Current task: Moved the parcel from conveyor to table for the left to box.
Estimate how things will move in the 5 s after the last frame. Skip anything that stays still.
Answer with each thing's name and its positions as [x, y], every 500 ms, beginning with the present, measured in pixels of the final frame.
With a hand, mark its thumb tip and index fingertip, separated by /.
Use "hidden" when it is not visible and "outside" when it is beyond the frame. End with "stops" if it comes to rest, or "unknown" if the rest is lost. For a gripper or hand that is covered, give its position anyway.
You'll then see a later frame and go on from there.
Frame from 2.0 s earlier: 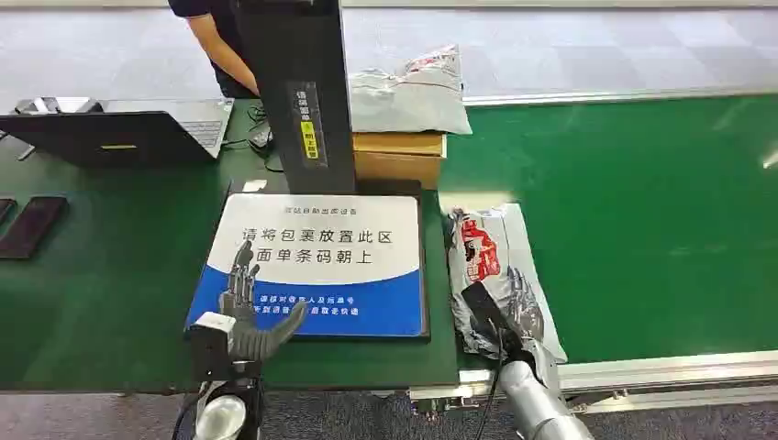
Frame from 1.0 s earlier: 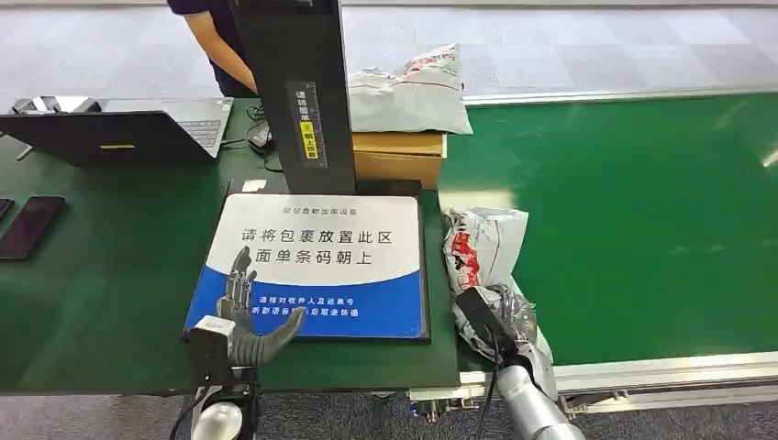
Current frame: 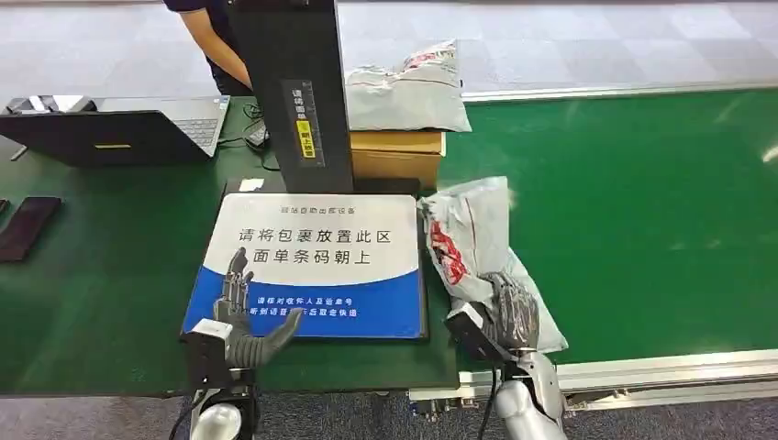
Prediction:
grey plastic parcel with red print: [484, 264] [477, 209] [432, 208] [403, 225] [379, 237] [359, 239] [335, 249] [322, 259] [325, 261] stops
left robot hand: [299, 310]/[242, 248] [297, 308]/[239, 247] [290, 306]/[228, 246] [269, 305]/[203, 245] [260, 308]/[191, 250] [261, 312]/[192, 254] [275, 300]/[207, 239] [287, 289]/[220, 229] [292, 291]/[229, 229] [297, 294]/[235, 231] [297, 304]/[234, 242]
right robot hand: [470, 295]/[487, 276] [468, 269]/[483, 239] [438, 279]/[449, 245] [413, 281]/[420, 254] [392, 284]/[399, 256] [374, 284]/[379, 253] [349, 290]/[347, 261] [333, 296]/[320, 263] [336, 300]/[319, 235] [341, 296]/[368, 209] [368, 308]/[400, 208]

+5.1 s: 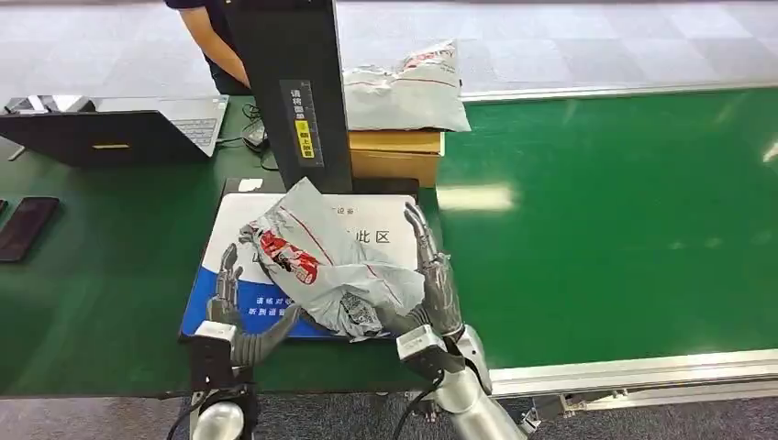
grey plastic parcel with red print: [331, 264] [333, 265] [333, 265] [328, 258] [319, 247] [298, 233] [277, 218] [217, 200] [97, 177] [63, 173] [77, 184]
left robot hand: [297, 306]/[233, 244] [320, 309]/[278, 226] [329, 305]/[345, 228] [326, 283]/[351, 222] [320, 259]/[338, 214] [307, 247]/[308, 207] [294, 235]/[277, 201] [236, 218]/[205, 197] [110, 193]/[70, 198] [77, 168]/[22, 184] [118, 181]/[57, 181]
right robot hand: [374, 311]/[406, 209] [429, 334]/[440, 219] [454, 351]/[463, 232] [469, 357]/[481, 237] [478, 359]/[493, 240] [477, 361]/[492, 243] [477, 362]/[491, 246] [473, 364]/[486, 249] [465, 367]/[476, 250] [461, 361]/[472, 246] [446, 358]/[465, 246]
person's hand: outside outside [225, 62]/[225, 69] [210, 70]/[206, 77] [194, 78]/[187, 85] outside outside outside outside outside outside

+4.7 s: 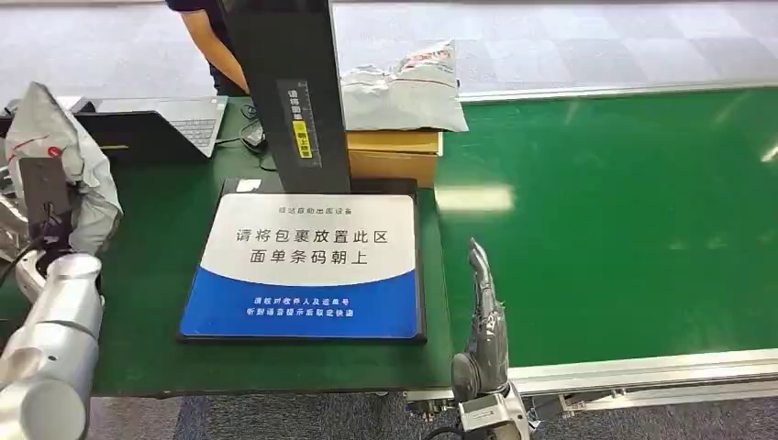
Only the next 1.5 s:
grey plastic parcel with red print: [58, 173] [89, 191] [119, 210] [143, 225]
left robot hand: [73, 158]/[12, 176] [148, 196]/[88, 184] [224, 234]/[163, 192] [284, 264]/[224, 198]
right robot hand: [459, 359]/[472, 244] [437, 357]/[461, 248] [414, 355]/[451, 251] [396, 354]/[442, 254]

